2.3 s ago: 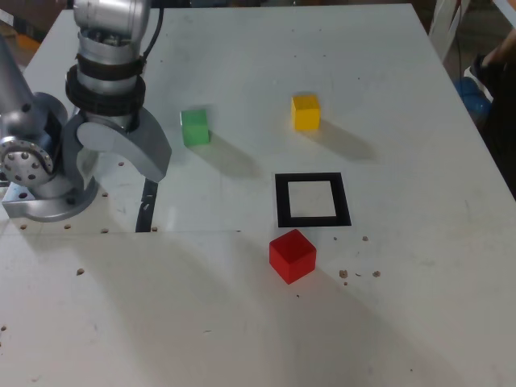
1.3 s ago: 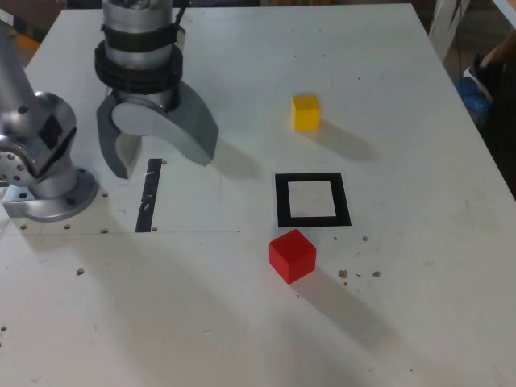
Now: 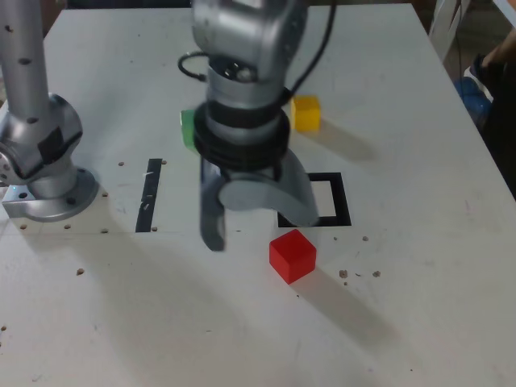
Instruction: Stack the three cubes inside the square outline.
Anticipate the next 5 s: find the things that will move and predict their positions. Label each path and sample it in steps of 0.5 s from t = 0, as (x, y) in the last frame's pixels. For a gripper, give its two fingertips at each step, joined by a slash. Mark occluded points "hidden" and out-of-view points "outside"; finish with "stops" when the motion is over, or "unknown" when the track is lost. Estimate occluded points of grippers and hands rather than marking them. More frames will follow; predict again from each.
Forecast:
red cube: (292, 256) (292, 256) (292, 256) (292, 256) (291, 256) (291, 252) (296, 227) (301, 203) (306, 185) (307, 188) (308, 191)
gripper: (302, 231)/(221, 231) (316, 254)/(249, 259) (323, 263)/(259, 268) (317, 270)/(271, 274) (302, 267)/(271, 270) (304, 266)/(275, 268) (305, 201)/(278, 198) (319, 190)/(294, 185) (316, 203)/(292, 198) (339, 208)/(291, 200) (350, 192)/(280, 181)

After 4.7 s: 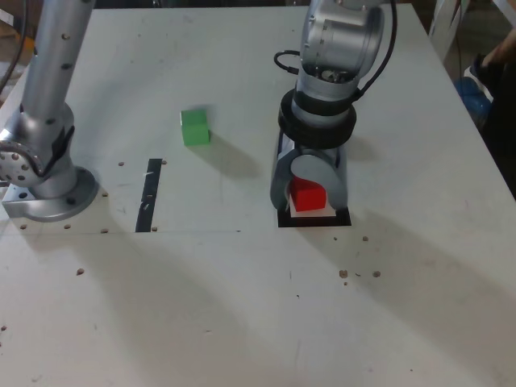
yellow cube: hidden (306, 112) (306, 112) (306, 112) (306, 112) (304, 111) (304, 111) (307, 130) (305, 167) (309, 167) (312, 169)
gripper: (350, 208)/(288, 197) (343, 170)/(271, 159) (330, 93)/(267, 83) (333, 111)/(278, 99) (318, 123)/(286, 116) (314, 128)/(292, 124) (308, 117)/(291, 113) (317, 150)/(296, 146) (314, 185)/(292, 181) (318, 186)/(295, 182) (352, 192)/(298, 183)

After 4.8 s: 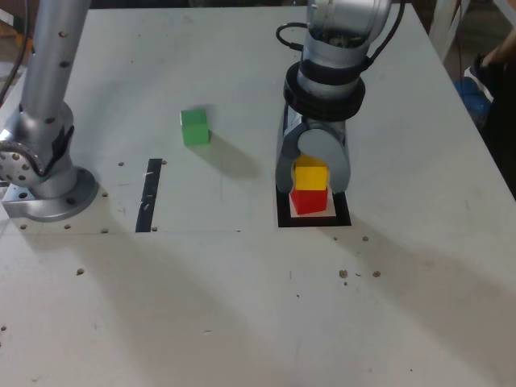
green cube: (194, 127) (194, 127) (194, 127) (194, 127) (194, 127) (198, 127) (200, 127) (193, 110) (229, 109) (299, 107) (322, 122)
gripper: (330, 189)/(298, 184) (363, 193)/(293, 181) (305, 116)/(233, 108) (223, 102)/(156, 92) (238, 131)/(180, 120) (222, 136)/(185, 129) (206, 136)/(188, 133) (190, 122)/(180, 120) (211, 93)/(199, 91) (310, 124)/(298, 121) (324, 140)/(311, 136)

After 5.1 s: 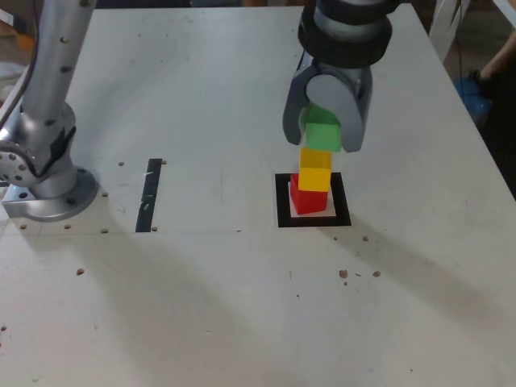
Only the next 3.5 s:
green cube: (323, 127) (311, 131) (313, 135) (314, 140) (313, 144) stops
gripper: (325, 139)/(312, 135) (313, 144)/(298, 140) (315, 150)/(300, 145) (316, 154)/(299, 148) (335, 169)/(297, 155) (364, 165)/(291, 138) (290, 106)/(213, 83) (200, 140)/(127, 119)

